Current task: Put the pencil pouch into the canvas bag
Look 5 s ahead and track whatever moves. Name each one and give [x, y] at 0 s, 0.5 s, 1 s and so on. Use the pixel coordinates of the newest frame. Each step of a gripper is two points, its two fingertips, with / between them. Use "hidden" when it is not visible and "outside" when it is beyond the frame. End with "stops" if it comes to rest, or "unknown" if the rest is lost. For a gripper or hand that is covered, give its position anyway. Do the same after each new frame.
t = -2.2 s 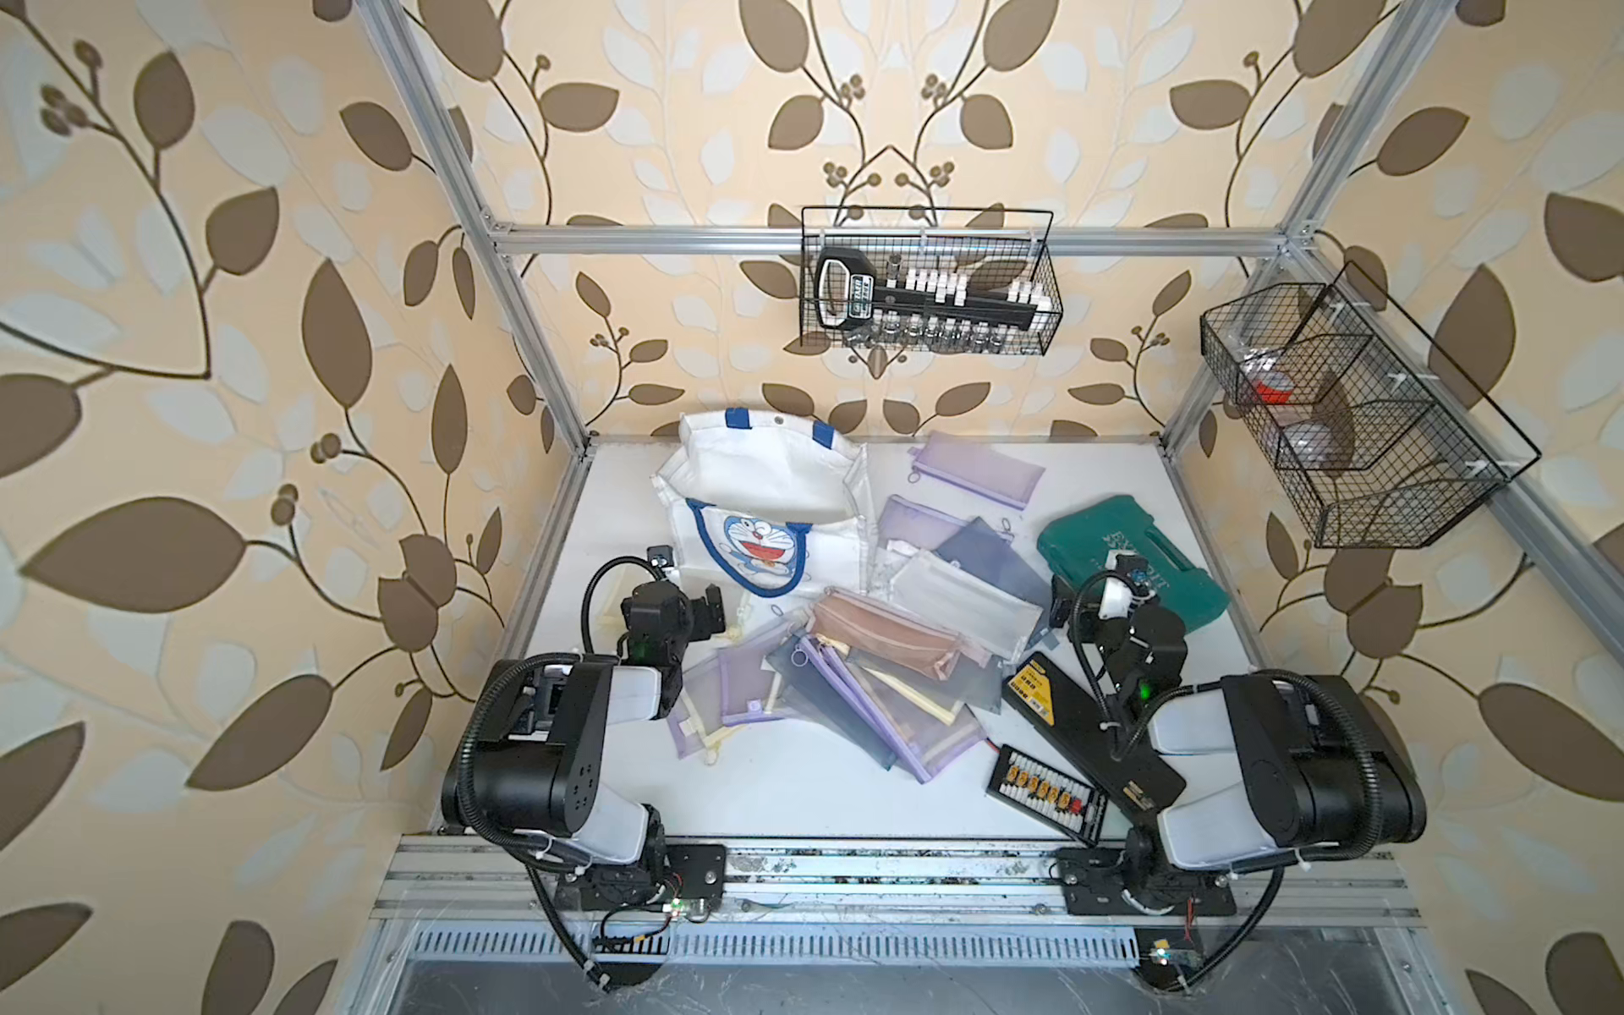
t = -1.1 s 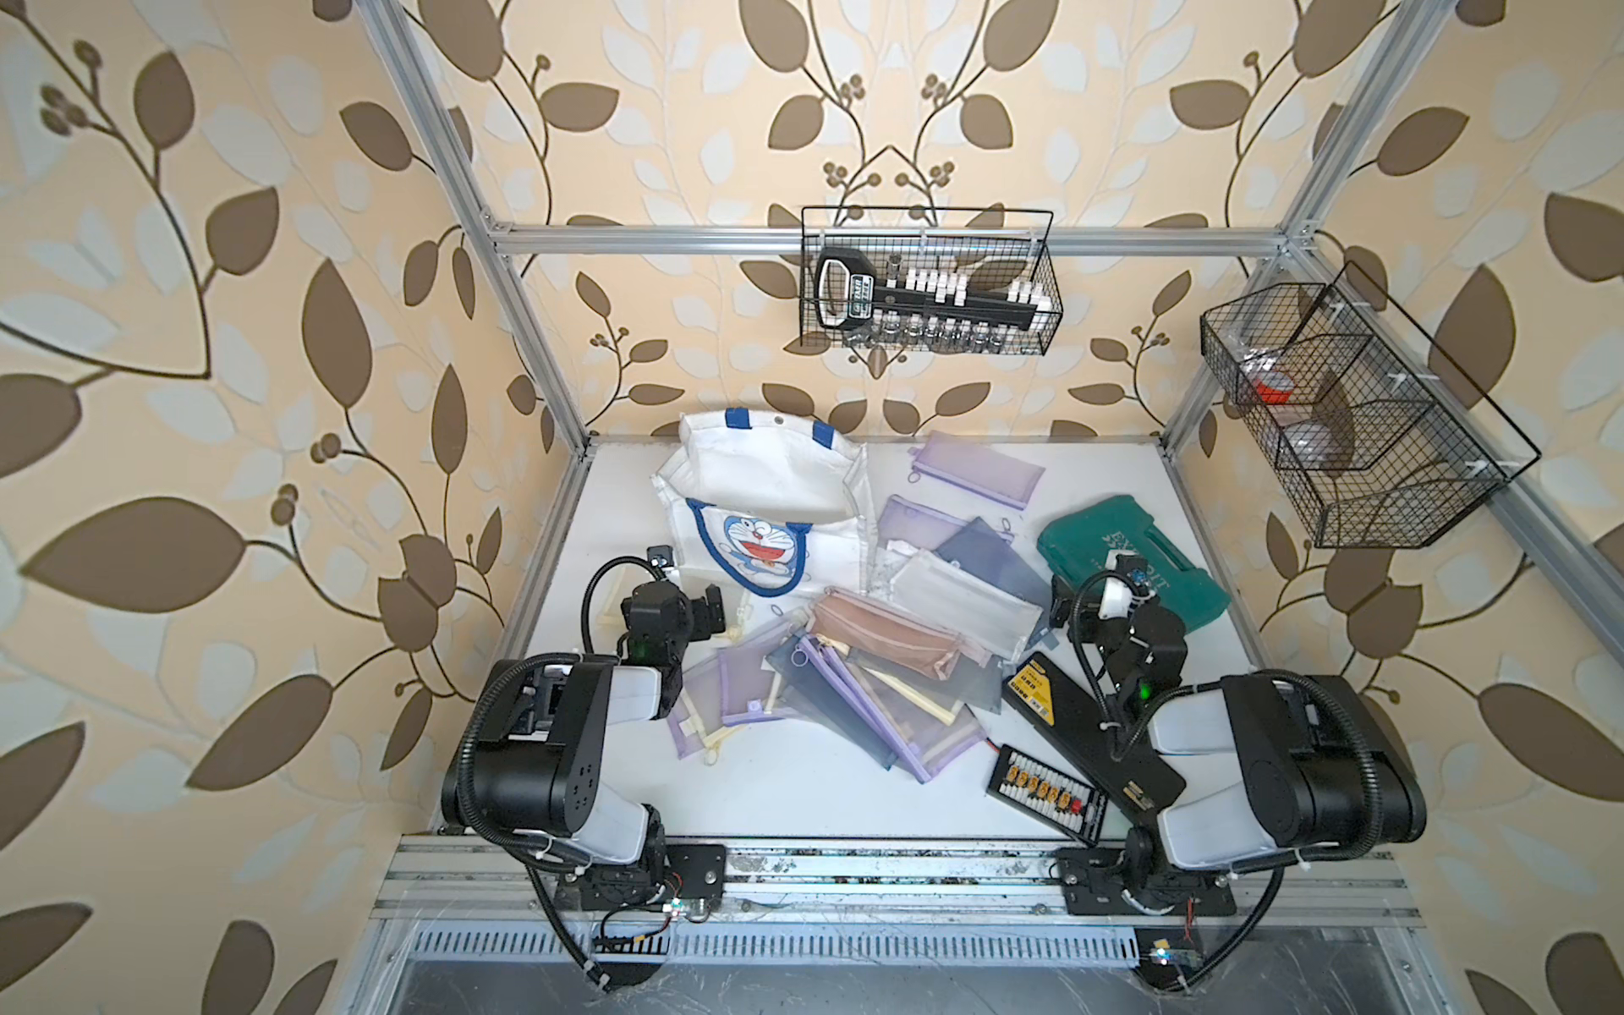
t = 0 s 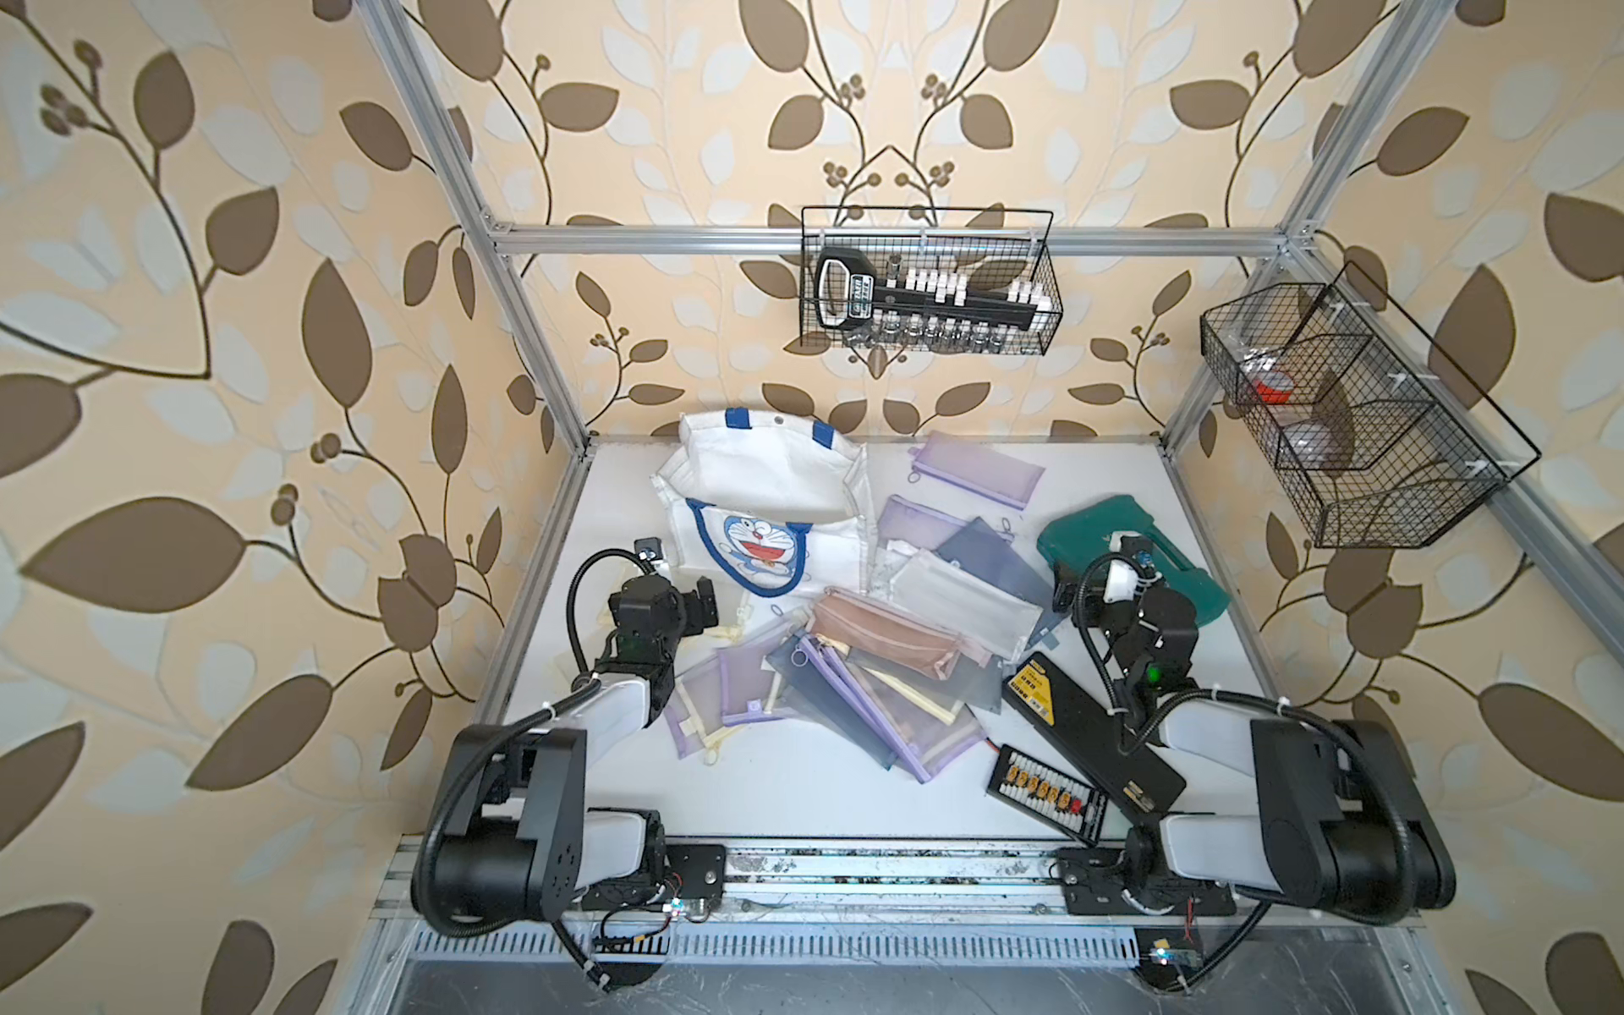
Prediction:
pink mesh pencil pouch: [886, 632] [886, 632] [886, 632] [886, 632] [886, 632] [886, 632] [886, 630] [882, 621] [874, 607] [865, 592] [858, 583]
robot's left gripper: [642, 591]/[703, 582] [640, 597]/[700, 576] [685, 643]/[743, 613] [737, 699]/[799, 672] [775, 698]/[827, 673] [796, 680]/[842, 655] [791, 674]/[836, 648] [780, 683]/[820, 659] [783, 643]/[833, 620] [815, 600]/[854, 589] [833, 579]/[858, 574]
robot's right gripper: [1057, 562]/[1120, 561] [1080, 544]/[1147, 557] [1059, 576]/[1119, 600] [1030, 577]/[1086, 593] [977, 619]/[1031, 624] [911, 659]/[959, 634] [906, 674]/[945, 638] [925, 646]/[929, 642] [931, 629]/[932, 627] [910, 623]/[911, 622] [907, 629]/[907, 628]

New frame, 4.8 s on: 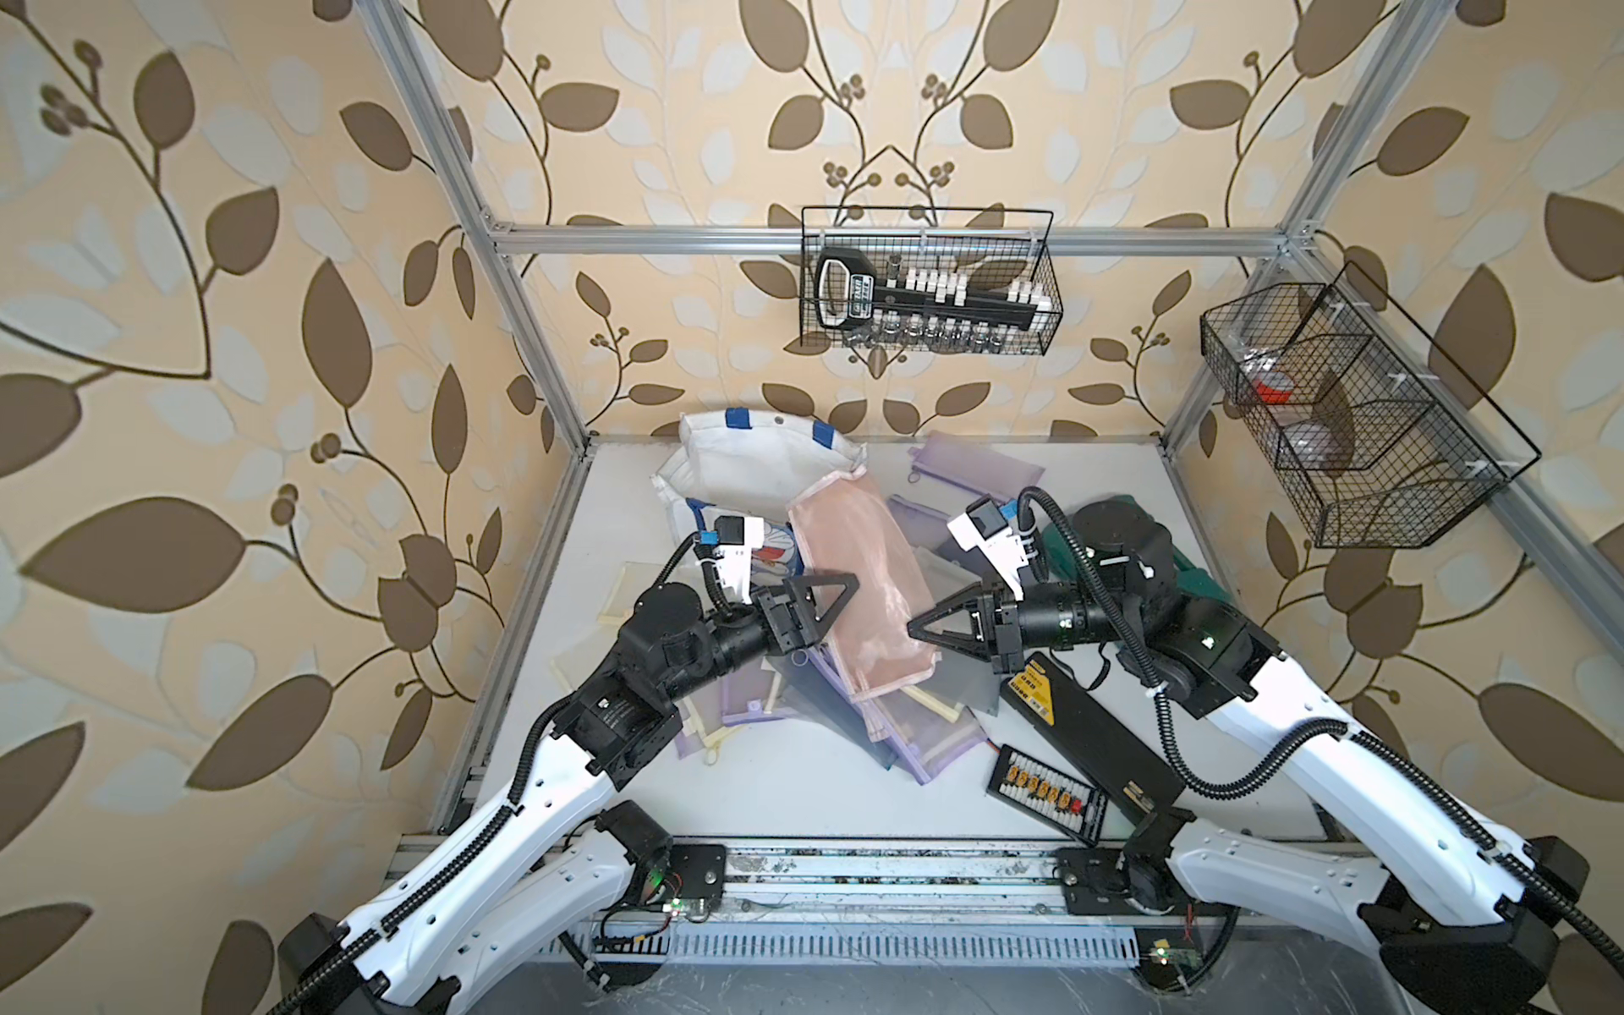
pink mesh pencil pouch: [860, 584] [854, 582] [845, 577] [820, 531] [801, 452] [794, 456] [788, 460] [785, 465] [782, 469] stops
robot's left gripper: [825, 588]/[856, 581] [844, 576]/[853, 575] [837, 579]/[838, 579] [803, 532]/[804, 533] [796, 429]/[797, 430] [783, 424]/[784, 426] [778, 453]/[779, 454] [762, 450]/[778, 476] [762, 467]/[763, 469] [765, 438]/[766, 439] [753, 482]/[753, 484]
robot's right gripper: [909, 628]/[909, 627] [906, 625]/[907, 624] [913, 619]/[915, 616] [945, 575]/[978, 569] [967, 567]/[1016, 563] [975, 562]/[1025, 559] stops

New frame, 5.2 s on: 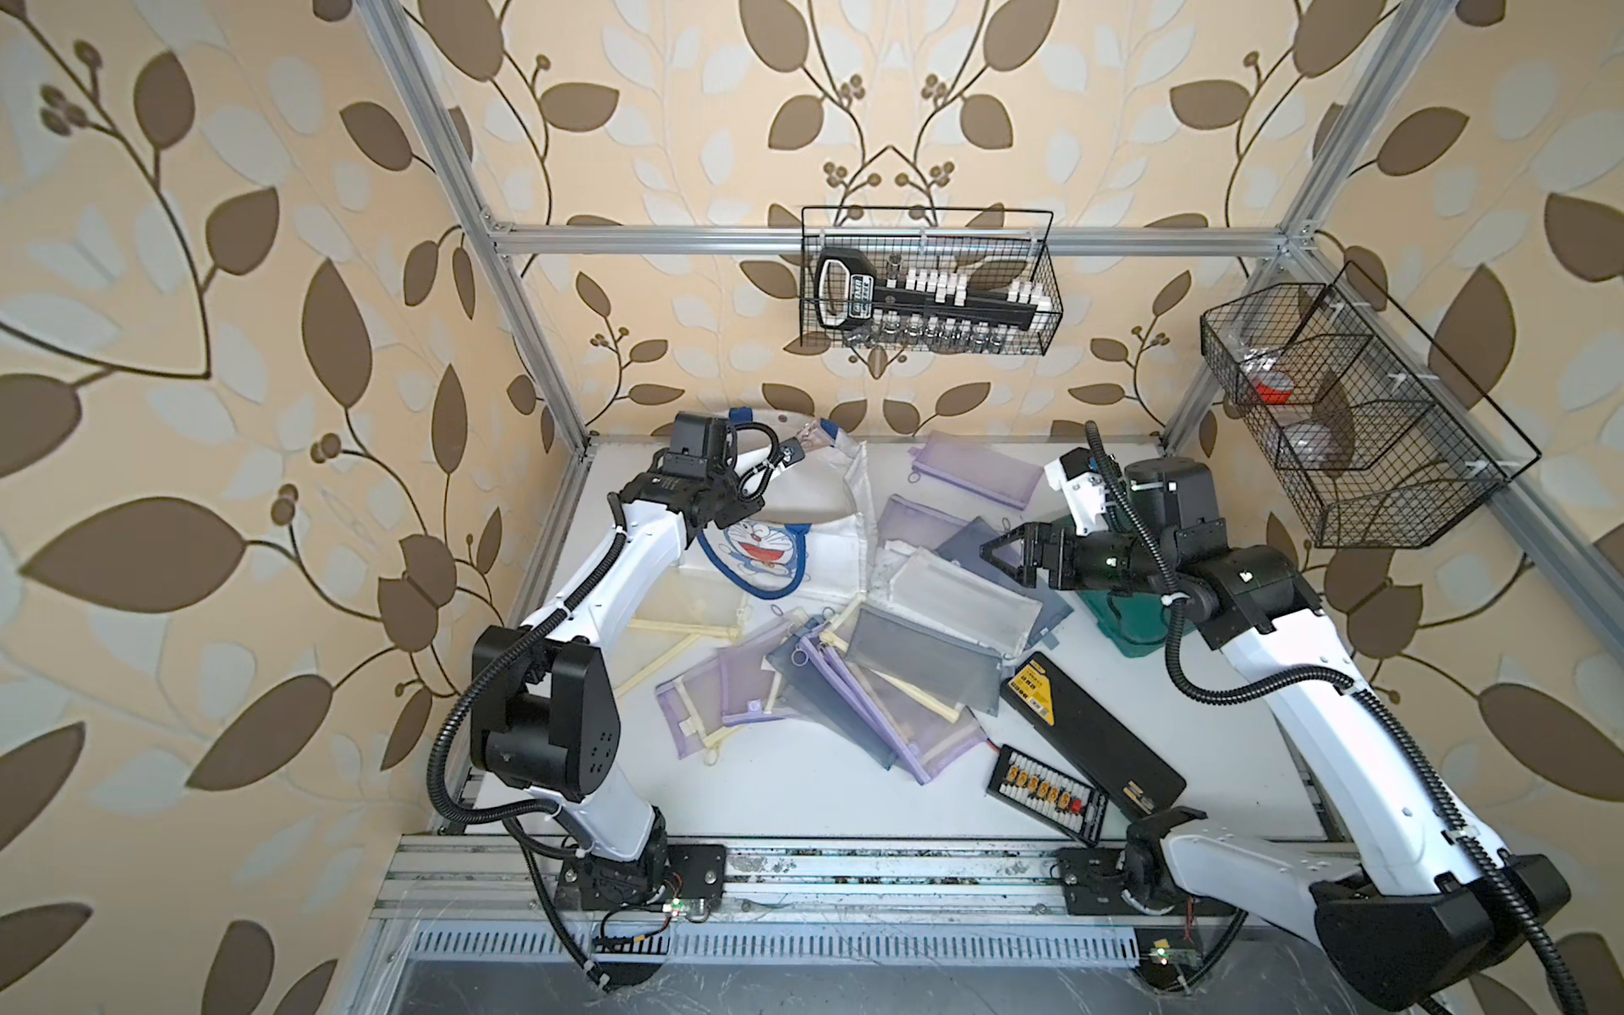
gray mesh pencil pouch: [924, 660] [924, 660] [924, 660] [924, 660] [921, 662] [918, 664] [914, 669] [908, 680] [898, 695] [888, 700] [886, 707]
robot's left gripper: [749, 478]/[750, 479] [731, 467]/[749, 496] [722, 442]/[769, 455] [780, 627]/[829, 627] [853, 712]/[892, 701] [857, 700]/[891, 683] [876, 706]/[902, 693] [879, 702]/[901, 692] [873, 698]/[895, 688] [840, 719]/[864, 708] [864, 707]/[876, 701]
robot's right gripper: [983, 551]/[1027, 554] [982, 543]/[1025, 547] [985, 546]/[1028, 548] [957, 605]/[1000, 610] [915, 633]/[954, 637] [916, 627]/[951, 636] [927, 671]/[961, 675] [930, 680]/[952, 682] [923, 706]/[940, 706] [922, 706]/[926, 706] [918, 717]/[921, 717]

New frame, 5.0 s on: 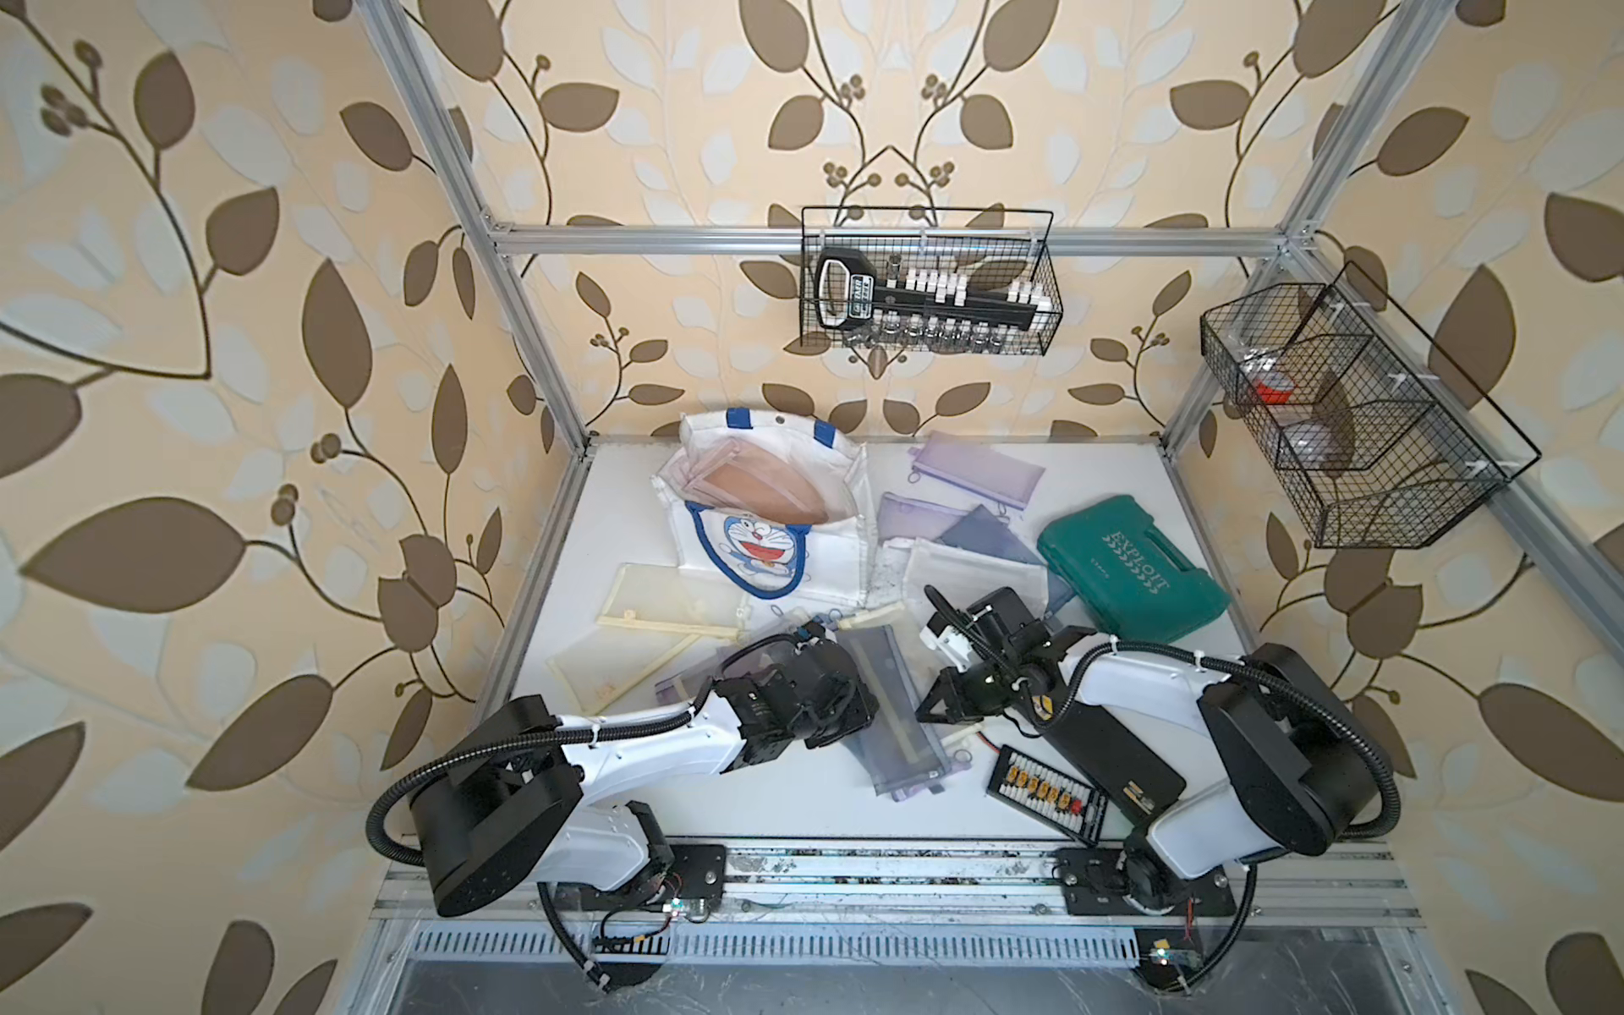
gray mesh pencil pouch: [886, 708] [854, 683] [823, 602] [791, 512] [771, 468] [765, 476] stops
robot's left gripper: [867, 706]/[876, 702] [859, 680]/[860, 680] [844, 557]/[846, 556] [754, 441]/[755, 440] [755, 481]/[756, 480] [763, 509]/[776, 486] [776, 538]/[828, 508] [847, 691]/[888, 680] [869, 689]/[893, 680] [869, 696]/[891, 685] [894, 685]/[903, 681]
robot's right gripper: [918, 717]/[921, 717] [913, 685]/[942, 681] [922, 631]/[966, 621] [933, 632]/[980, 620] [939, 619]/[988, 609] [946, 613]/[996, 605] [951, 627]/[996, 626] [938, 651]/[975, 658] [936, 667]/[961, 674] [933, 686]/[941, 687] [936, 694]/[938, 694]

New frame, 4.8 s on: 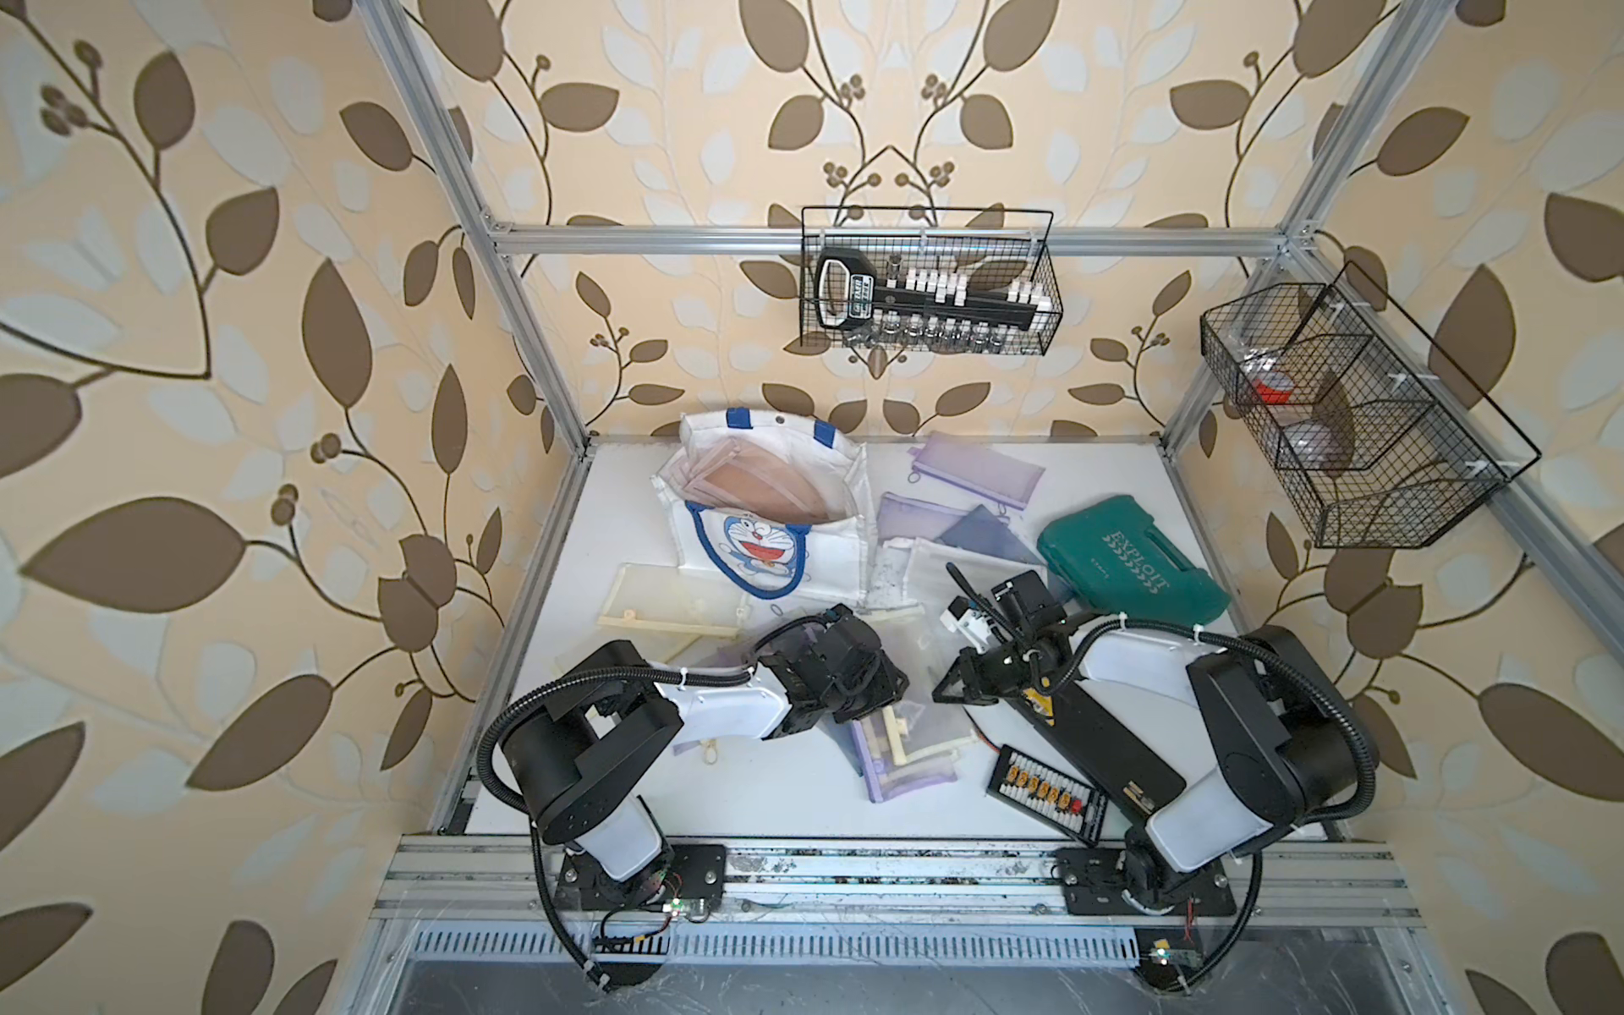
cream-trimmed mesh pencil pouch: [911, 685] [908, 670] [924, 639] [834, 523] [799, 485] [792, 485] [786, 484] [779, 479] stops
robot's left gripper: [890, 690]/[907, 681] [896, 670]/[898, 669] [915, 633]/[917, 632] [826, 495]/[827, 493] [757, 460]/[758, 459] [776, 488]/[777, 487] [767, 503]/[769, 500] [755, 505]/[772, 483] [796, 589]/[853, 576] [831, 722]/[872, 716] [853, 717]/[881, 711]
robot's right gripper: [934, 697]/[936, 697] [935, 686]/[942, 686] [946, 643]/[983, 642] [951, 617]/[997, 615] [957, 613]/[1005, 610] [958, 609]/[1008, 606] [957, 609]/[1007, 606] [966, 605]/[1017, 600] [957, 651]/[1001, 650] [926, 696]/[958, 697] [928, 712]/[951, 713]

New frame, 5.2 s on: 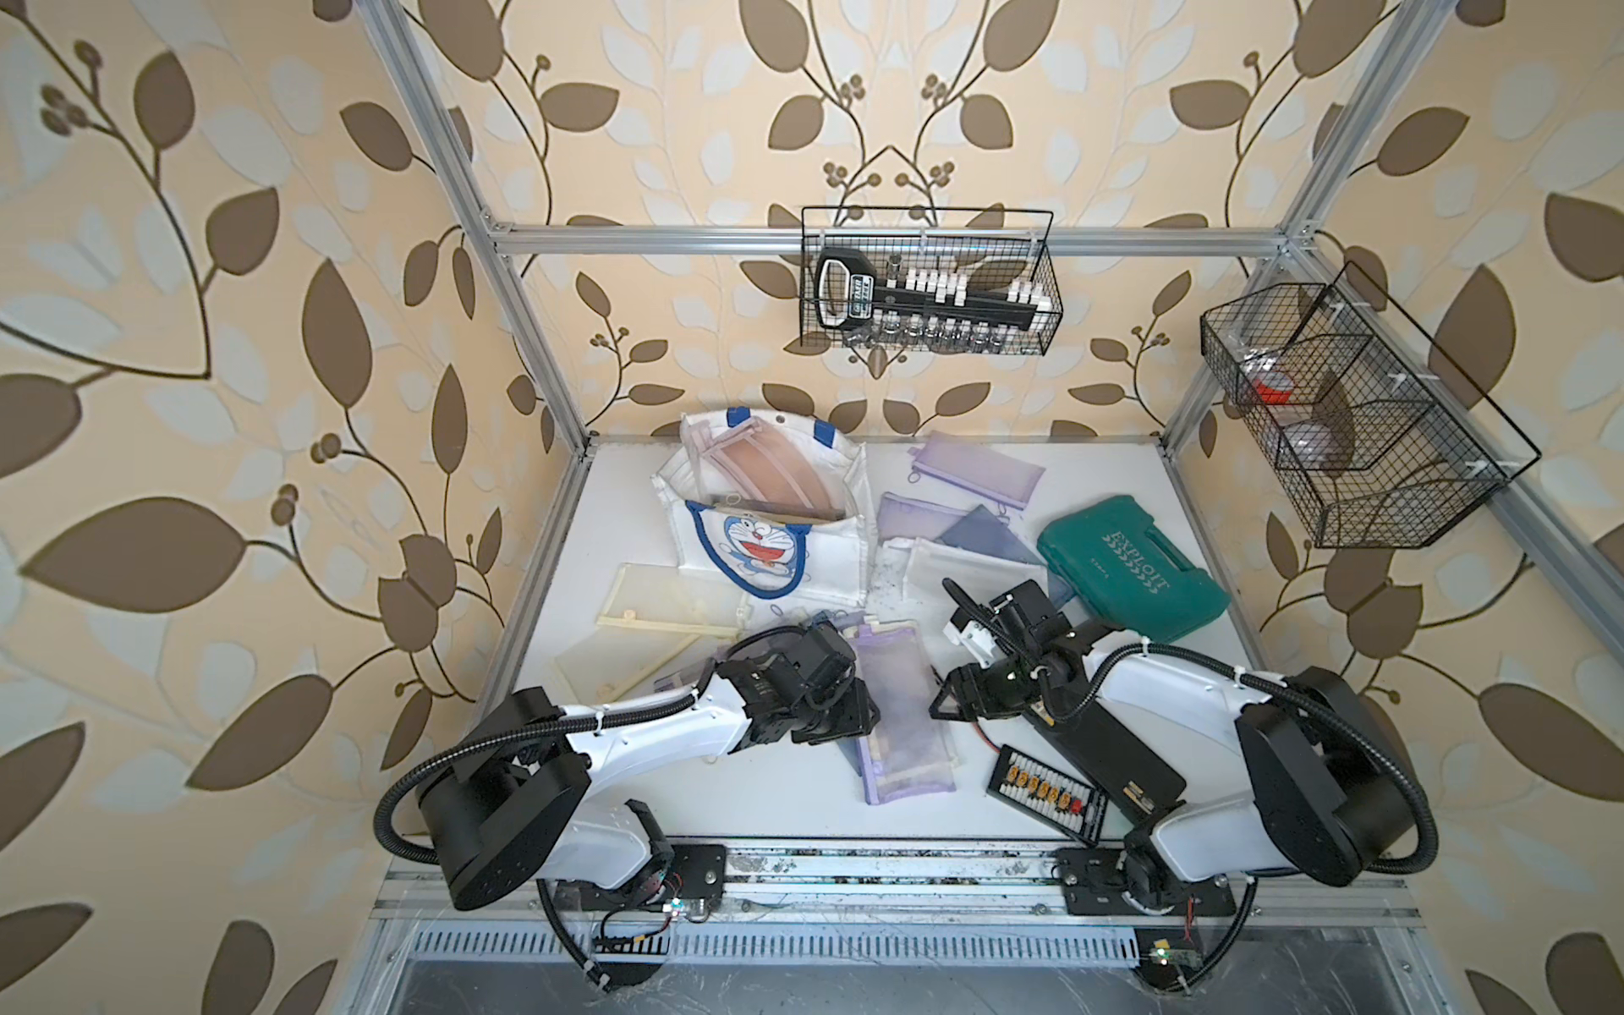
lavender mesh pencil pouch: [896, 710] [896, 710] [898, 710] [908, 699] [914, 661] [915, 659] [926, 659] [932, 658] stops
robot's left gripper: [850, 721]/[878, 715] [843, 729]/[869, 722] [852, 727]/[872, 721] [854, 724]/[875, 718] [820, 695]/[862, 684] [864, 654]/[896, 648] [863, 642]/[879, 639] [880, 634]/[898, 627] [903, 624]/[913, 617] [888, 637]/[897, 625] [880, 629]/[880, 629]
robot's right gripper: [932, 713]/[959, 711] [922, 698]/[944, 696] [908, 701]/[921, 701] [912, 696]/[913, 696] [912, 653]/[912, 652] [915, 653]/[914, 652] [915, 649]/[915, 649] [924, 646]/[923, 645] [932, 650]/[931, 649] [936, 650]/[934, 649] [938, 623]/[937, 622]

